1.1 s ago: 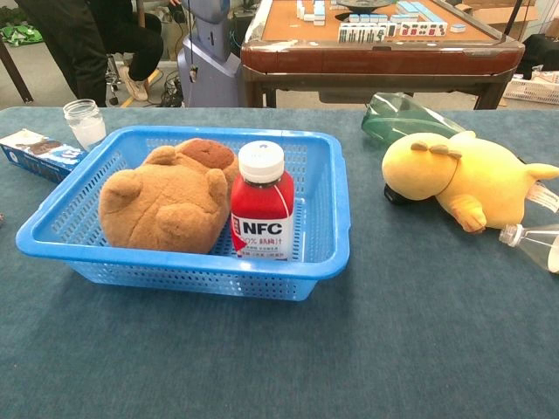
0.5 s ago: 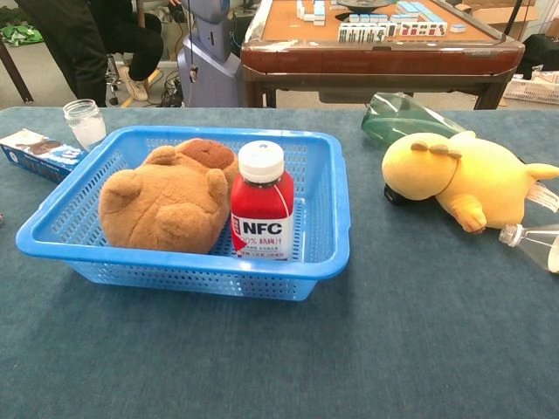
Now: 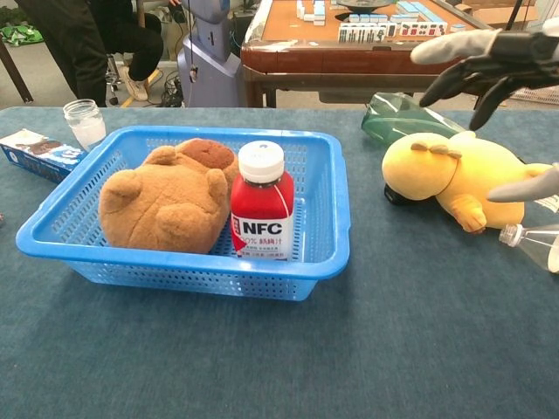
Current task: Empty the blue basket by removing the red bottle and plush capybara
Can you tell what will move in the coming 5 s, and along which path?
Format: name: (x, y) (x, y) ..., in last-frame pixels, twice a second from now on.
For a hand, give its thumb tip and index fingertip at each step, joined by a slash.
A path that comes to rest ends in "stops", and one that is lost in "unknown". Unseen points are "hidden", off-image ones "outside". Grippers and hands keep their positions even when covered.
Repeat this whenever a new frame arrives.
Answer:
red NFC juice bottle: (262, 216) (262, 216) (255, 207) (304, 152) (392, 70) (464, 203) (441, 257) (419, 247) (408, 248) stops
five-fingered robot hand: (489, 196)/(412, 57) (349, 223)/(289, 108) (277, 218)/(245, 129) (320, 149)/(302, 82) (422, 49)/(400, 0) (496, 194)/(434, 139) (459, 244)/(407, 196) (475, 178)/(423, 112) (440, 164)/(374, 75) (354, 187)/(274, 82) (246, 209)/(168, 120)

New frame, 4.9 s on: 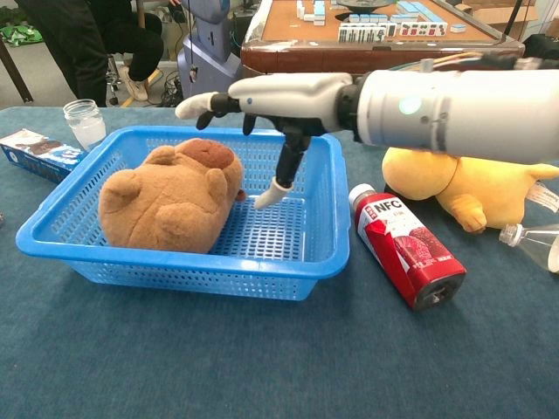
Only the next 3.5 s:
brown plush capybara: (170, 201) (167, 202) (175, 197) (176, 107) (342, 21) (386, 86) (354, 131) (348, 139)
blue plastic basket: (197, 210) (197, 210) (197, 210) (197, 210) (197, 210) (197, 210) (181, 217) (177, 218)
five-fingered robot hand: (255, 206)/(176, 113) (211, 222)/(134, 144) (203, 220)/(154, 160) (208, 128)/(163, 58) (358, 42)/(328, 0) (394, 102)/(378, 51) (376, 113)/(350, 46) (442, 76)/(411, 9)

